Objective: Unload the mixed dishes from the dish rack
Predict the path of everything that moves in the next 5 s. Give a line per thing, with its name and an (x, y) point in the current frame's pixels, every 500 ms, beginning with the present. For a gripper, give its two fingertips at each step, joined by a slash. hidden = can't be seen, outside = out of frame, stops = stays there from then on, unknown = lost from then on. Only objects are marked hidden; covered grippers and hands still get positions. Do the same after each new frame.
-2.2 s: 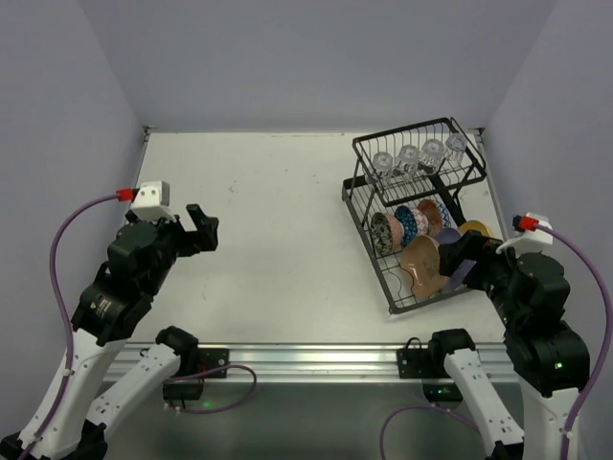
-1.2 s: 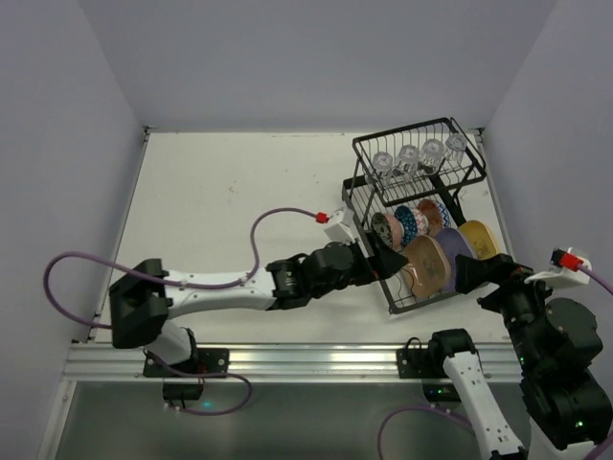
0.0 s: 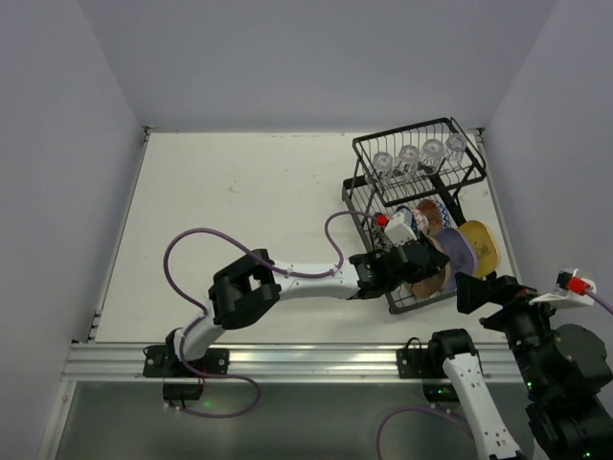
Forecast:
brown square plate: (425, 265) (426, 265) (432, 262) (438, 257) (439, 252) (412, 244) (311, 233) (245, 206) (236, 199) stops
robot's left gripper: (440, 259)/(447, 257) (446, 256)/(447, 256) (446, 259)/(447, 258) (446, 252)/(446, 252) (443, 254)/(443, 254) (432, 261)/(432, 261) (327, 259)/(327, 259) (263, 206)/(263, 206) (255, 197)/(255, 197) (251, 203)/(254, 203) (241, 194)/(273, 196)
robot's right gripper: (460, 270)/(495, 281) (458, 270)/(492, 280) (456, 270)/(491, 280) (456, 270)/(491, 280) (457, 270)/(491, 279) (473, 260)/(509, 269) (451, 244)/(485, 251) (432, 241)/(464, 245) (427, 246)/(460, 248) (425, 245)/(458, 248) (435, 240)/(470, 247)

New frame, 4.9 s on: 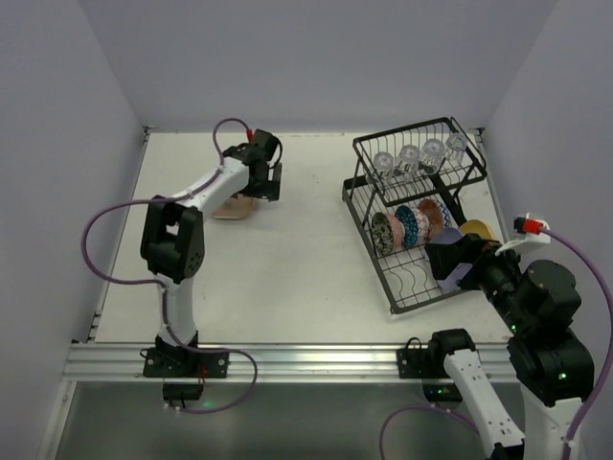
purple square plate: (450, 259) (450, 259) (450, 259) (450, 259) (450, 259) (451, 258) (452, 257) (454, 255) (454, 253) (453, 250) (453, 246)
robot's left gripper: (239, 197)/(269, 200) (250, 205)/(284, 206) (228, 237)/(261, 243) stops
robot's right gripper: (429, 243)/(463, 247) (439, 236)/(476, 245) (450, 240)/(485, 241) (467, 240)/(479, 238) (463, 243)/(472, 241) (469, 247)/(472, 246) (471, 247)/(472, 247) (470, 245)/(470, 245) (469, 245)/(469, 245) (468, 244)/(469, 244) (468, 239)/(468, 239)

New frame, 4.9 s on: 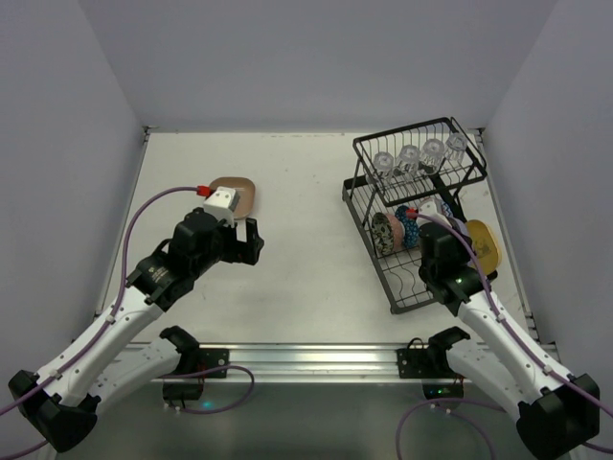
purple square plate: (453, 246) (455, 246) (450, 243) (410, 242) (352, 243) (324, 223) (284, 195) (228, 176) (220, 182) (222, 170) (230, 185)
robot's left gripper: (229, 234)/(262, 242) (229, 234)/(263, 242) (229, 234)/(263, 242) (254, 220)/(283, 230) (278, 228)/(311, 234) (278, 225)/(291, 226) (258, 200)/(258, 200) (208, 181)/(208, 181) (208, 199)/(208, 199) (213, 193)/(213, 193) (221, 209)/(221, 209)
robot's right gripper: (468, 238)/(468, 238) (473, 236)/(473, 236) (488, 237)/(488, 237) (472, 240)/(472, 240) (375, 239)/(375, 239) (342, 221)/(342, 221) (330, 213)/(367, 215) (387, 211)/(423, 217) (401, 225)/(436, 230) (408, 230)/(442, 235) (416, 235)/(449, 239)

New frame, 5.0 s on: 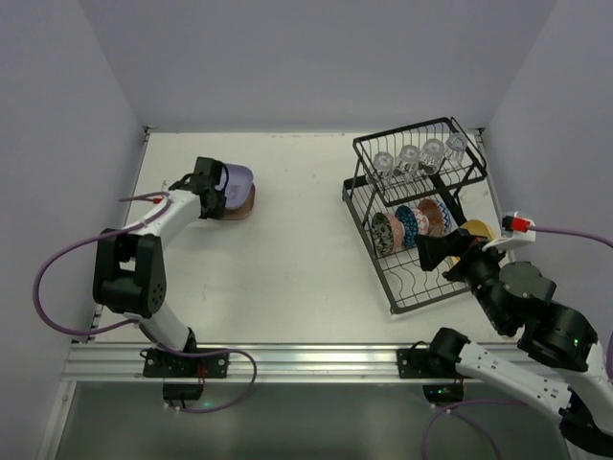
yellow square plate: (476, 250) (476, 250) (476, 250) hidden (476, 250) (474, 249) (471, 245) (471, 244) (472, 242) (473, 235) (475, 229)
robot's left gripper: (221, 209)/(221, 209) (222, 212)/(223, 209) (221, 212)/(226, 181) (201, 195)/(230, 178) (202, 235)/(235, 231) (203, 236)/(237, 233) stops
robot's right gripper: (416, 235)/(449, 239) (417, 235)/(450, 239) (409, 234)/(446, 237) (434, 222)/(476, 224) (465, 242)/(494, 237) (480, 240)/(497, 235) (485, 229)/(496, 225) (492, 241)/(499, 239) (494, 238)/(496, 238) (500, 235)/(500, 235) (510, 231)/(510, 231)

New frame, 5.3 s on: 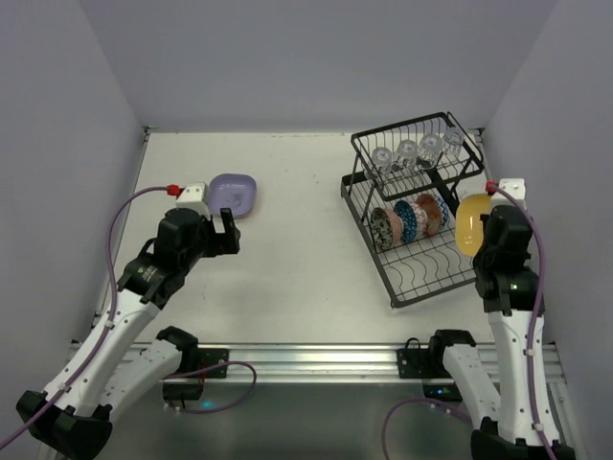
yellow square plate: (476, 225) (399, 182) (328, 153) (308, 157) (304, 158) (251, 162) (216, 174) (223, 181) (234, 183) (235, 189) (232, 192)
robot's left gripper: (204, 235)/(239, 233) (218, 198)/(251, 201) (247, 145)/(288, 148) (249, 154)/(274, 157) (271, 156)/(271, 156) (233, 158)/(233, 158) (186, 207)/(186, 207) (215, 199)/(215, 199) (218, 202)/(218, 202) (221, 208)/(222, 204) (215, 203)/(224, 172)
robot's right gripper: (516, 233)/(516, 233) (487, 215)/(487, 215) (358, 165)/(358, 165) (336, 166)/(336, 166) (332, 173)/(332, 173) (325, 167)/(360, 170) (392, 194)/(425, 196) (398, 213)/(431, 215) (397, 220)/(430, 221) (395, 221)/(429, 222) (392, 217)/(426, 220)

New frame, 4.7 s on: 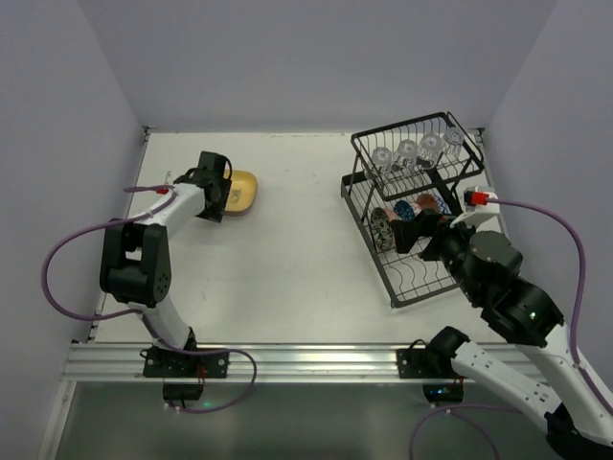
robot's left gripper: (219, 214)/(224, 192) (213, 184)/(227, 155) (243, 207)/(270, 196) (346, 251)/(376, 253) (387, 236)/(406, 240) (390, 235)/(406, 240) (386, 227)/(402, 232) (395, 228)/(403, 231) stops
robot's right gripper: (393, 221)/(427, 222) (399, 221)/(433, 226) (399, 230)/(430, 240) (445, 227)/(475, 241) (449, 246)/(479, 254) (439, 252)/(468, 256) (436, 256)/(466, 257) stops

